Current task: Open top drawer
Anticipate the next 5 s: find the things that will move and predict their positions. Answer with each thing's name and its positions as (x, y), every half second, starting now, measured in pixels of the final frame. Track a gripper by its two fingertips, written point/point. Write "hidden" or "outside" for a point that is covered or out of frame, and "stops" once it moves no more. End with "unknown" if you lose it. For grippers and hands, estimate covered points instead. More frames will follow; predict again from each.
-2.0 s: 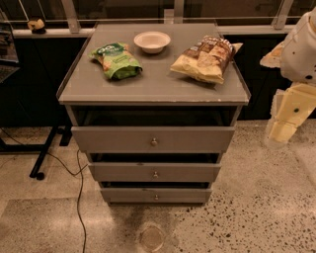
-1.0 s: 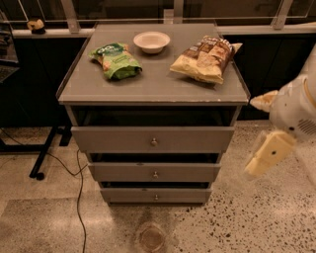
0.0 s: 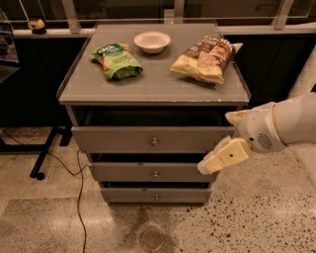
robot gripper: (227, 116)/(200, 169) (224, 119)/(201, 165) (213, 129)/(200, 153) (207, 137)/(204, 142) (204, 137)/(202, 141) (202, 146)/(201, 149) (202, 149)/(201, 152) (199, 146)/(198, 149) (197, 142)/(196, 145) (197, 140)/(196, 143) (197, 138)/(196, 141)

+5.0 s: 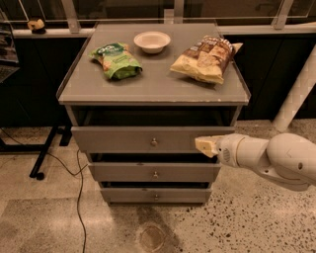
robot gripper: (197, 138)/(196, 141) (200, 132)/(199, 135) (201, 127)/(199, 130) (200, 123)/(198, 127) (198, 119)/(197, 122) (196, 118)/(194, 121) (195, 116)/(194, 119) (193, 115)/(192, 119) (194, 115)/(193, 119) (194, 117)/(193, 121) (194, 119)/(194, 123)

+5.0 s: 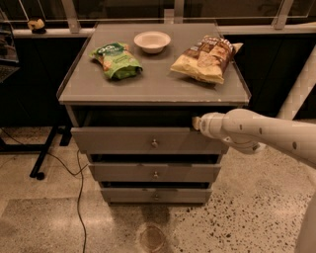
gray wooden drawer: (154, 128) (154, 130) (154, 134) (154, 134) (153, 135) (153, 136) (153, 137) (153, 139) (153, 141) (153, 143) (153, 144)
robot gripper: (194, 119)/(194, 123) (198, 122)/(197, 126) (201, 127)/(200, 131) (201, 127)/(200, 131) (201, 128)/(200, 133) (200, 130)/(199, 135) (198, 132)/(197, 137) (199, 135)/(199, 139) (200, 137)/(200, 142) (202, 141)/(201, 145) (205, 143)/(204, 147)

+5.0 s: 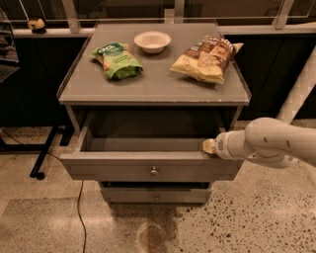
gray wooden drawer: (153, 144) (153, 147) (153, 148) (153, 148) (153, 150) (153, 152) (153, 154) stops
robot gripper: (205, 143)/(204, 147) (210, 148)/(210, 152) (211, 149)/(211, 153) (211, 150)/(210, 154) (211, 153)/(211, 158) (214, 157)/(214, 162) (215, 159)/(215, 164) (215, 161)/(215, 166) (216, 162)/(216, 167) (218, 160)/(218, 165) (226, 151)/(226, 157)

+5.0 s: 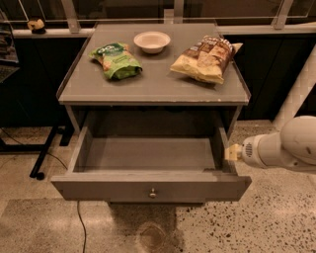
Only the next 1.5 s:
robot gripper: (226, 151)/(226, 157) (226, 150)/(225, 156) (220, 150)/(220, 156) (215, 150)/(215, 156)

